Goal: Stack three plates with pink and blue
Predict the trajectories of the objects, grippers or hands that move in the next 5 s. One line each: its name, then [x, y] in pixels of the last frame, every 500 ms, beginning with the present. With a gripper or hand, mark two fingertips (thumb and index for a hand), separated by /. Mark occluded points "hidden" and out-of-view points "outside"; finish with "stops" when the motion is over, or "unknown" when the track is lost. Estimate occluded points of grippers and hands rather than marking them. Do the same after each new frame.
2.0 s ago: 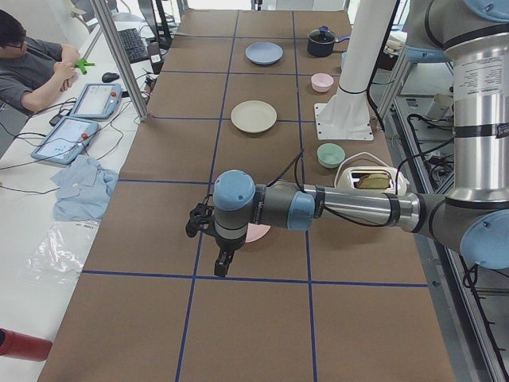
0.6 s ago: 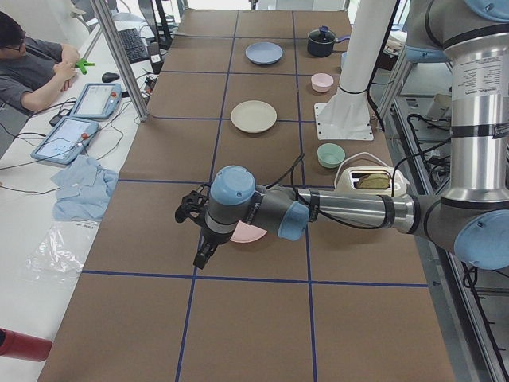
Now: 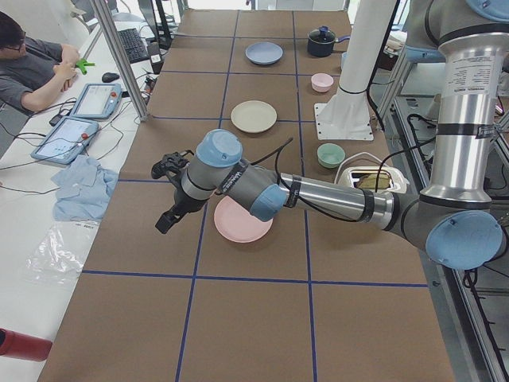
pink plate: [243, 217] [243, 217] [243, 217] [243, 217] [243, 216] [246, 214] [248, 209] [242, 154] [243, 129] [247, 123] [251, 117]
hand on the left: [70, 65]/[75, 68] [51, 57]/[57, 59] [33, 49]/[39, 49] [16, 42]/[23, 40] [9, 44]/[14, 39] [8, 43]/[12, 39] [7, 43]/[11, 38] [5, 42]/[4, 34] [5, 41]/[1, 32] stops
robot's left gripper: [162, 227]/[185, 209] [184, 226]/[205, 208] [209, 243]/[223, 222] [225, 252]/[236, 231] [233, 249]/[240, 232] [236, 241]/[237, 237] [236, 223]/[237, 222] [233, 176]/[234, 175] [233, 136]/[234, 135] [248, 121]/[248, 120] [249, 125]/[249, 124]
robot's right gripper: [246, 7]/outside [246, 14]/[243, 8] stops

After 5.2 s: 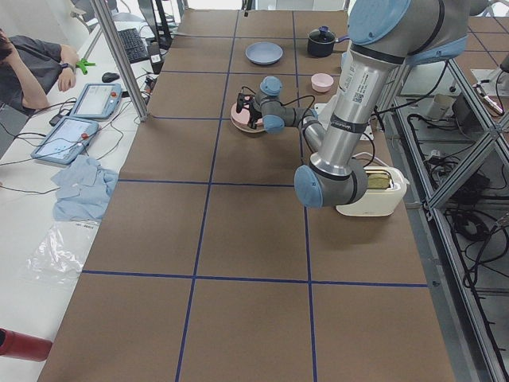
blue plate: [264, 53] [264, 53] [264, 53] [264, 53] [265, 54] [266, 54] [262, 56] [250, 62] [238, 69] [248, 89] [254, 105]
robot's left gripper: [249, 125]/[249, 124] [248, 127]/[249, 118] [235, 124]/[243, 109] [212, 131]/[227, 118] [208, 135]/[223, 123] stops
robot's right gripper: [245, 17]/[242, 10] [245, 17]/[242, 11] [249, 23]/[247, 17] [259, 33]/[258, 27] [264, 44]/[264, 38] [265, 45]/[264, 44] [258, 43]/[258, 43] [241, 43]/[241, 43] [238, 62]/[238, 62] [250, 83]/[250, 83] [255, 91]/[255, 91]

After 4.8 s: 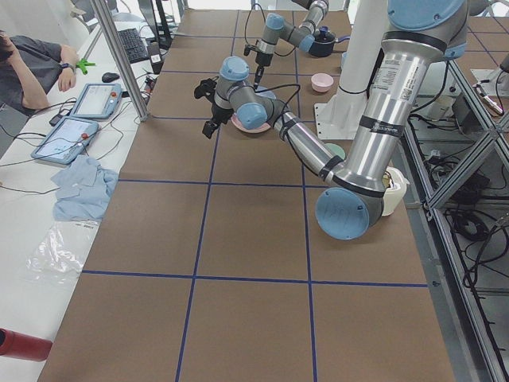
blue plate: [254, 103] [254, 109] [254, 113] stops
robot's left gripper: [209, 137]/[223, 124] [209, 137]/[223, 124] [208, 137]/[223, 124] [210, 145]/[225, 132] [208, 173]/[221, 157] [202, 209]/[217, 190] [215, 255]/[225, 229] [229, 277]/[237, 250] [231, 294]/[239, 265] [223, 294]/[232, 265] [221, 292]/[231, 263]
robot's right gripper: [254, 89]/[254, 89] [257, 93]/[257, 93] [252, 96]/[254, 92] [238, 74]/[240, 66] [225, 36]/[224, 27] [231, 13]/[227, 5] [245, 2]/outside [251, 3]/outside stops

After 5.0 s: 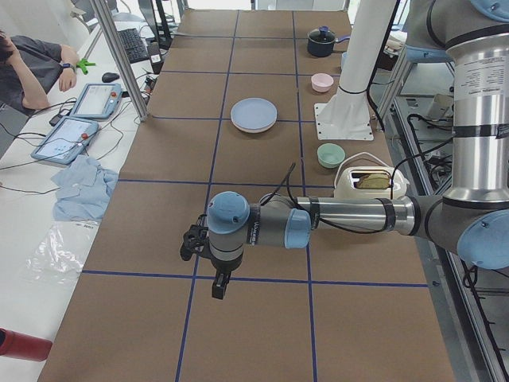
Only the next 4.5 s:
hand on the left: [5, 41]/[1, 33] [4, 45]/[1, 36] [4, 49]/[1, 40] [3, 52]/[1, 43] [5, 50]/[5, 42] [7, 47]/[10, 41] [9, 45]/[15, 40] [12, 45]/[21, 43] [16, 45]/[26, 45] [18, 45]/[30, 46]

